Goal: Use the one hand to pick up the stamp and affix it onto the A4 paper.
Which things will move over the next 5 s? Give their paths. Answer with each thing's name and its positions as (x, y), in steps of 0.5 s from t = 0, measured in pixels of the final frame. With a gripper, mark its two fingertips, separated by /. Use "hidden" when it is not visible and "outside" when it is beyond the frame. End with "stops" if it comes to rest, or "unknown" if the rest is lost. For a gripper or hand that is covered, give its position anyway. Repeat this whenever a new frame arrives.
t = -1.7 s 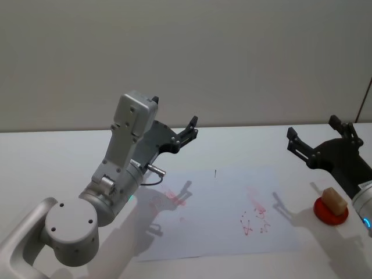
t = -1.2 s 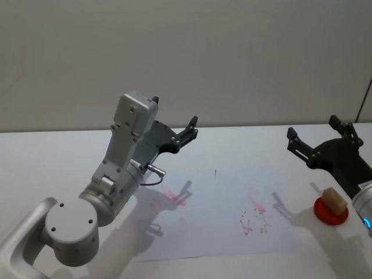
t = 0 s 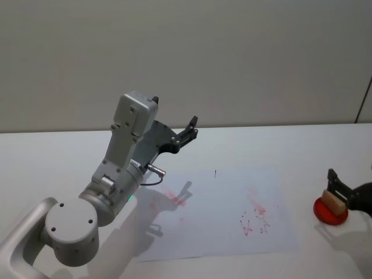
wooden stamp: (334, 202) (334, 202) (334, 202) (334, 200) (334, 198) (332, 192) (306, 159) (273, 157) (253, 173) (251, 181) (250, 168)
robot's right gripper: (330, 174)/outside (330, 193)/(370, 184) (322, 204)/(359, 193) (320, 205)/(348, 196) (327, 204)/(340, 200) (327, 194)/(335, 191) (304, 160)/(312, 156) (267, 157)/(274, 154) (249, 175)/(255, 171) (247, 185)/(253, 181) (248, 185)/(254, 181)

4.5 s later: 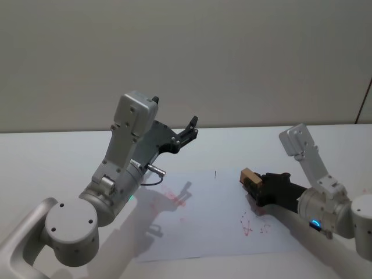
wooden stamp: (251, 181) (250, 168) (262, 147) (299, 140) (337, 174) (352, 202) (347, 190) (337, 187) (333, 186) (330, 188) (329, 192)
robot's right gripper: (247, 185)/(253, 181) (248, 185)/(254, 181) (252, 142)/(259, 138) (295, 134)/(303, 131) (333, 180)/(341, 178) (348, 210)/(357, 207) (344, 195)/(352, 192) (332, 189)/(339, 186) (328, 190)/(336, 186) (325, 192)/(333, 188) (324, 194)/(331, 191)

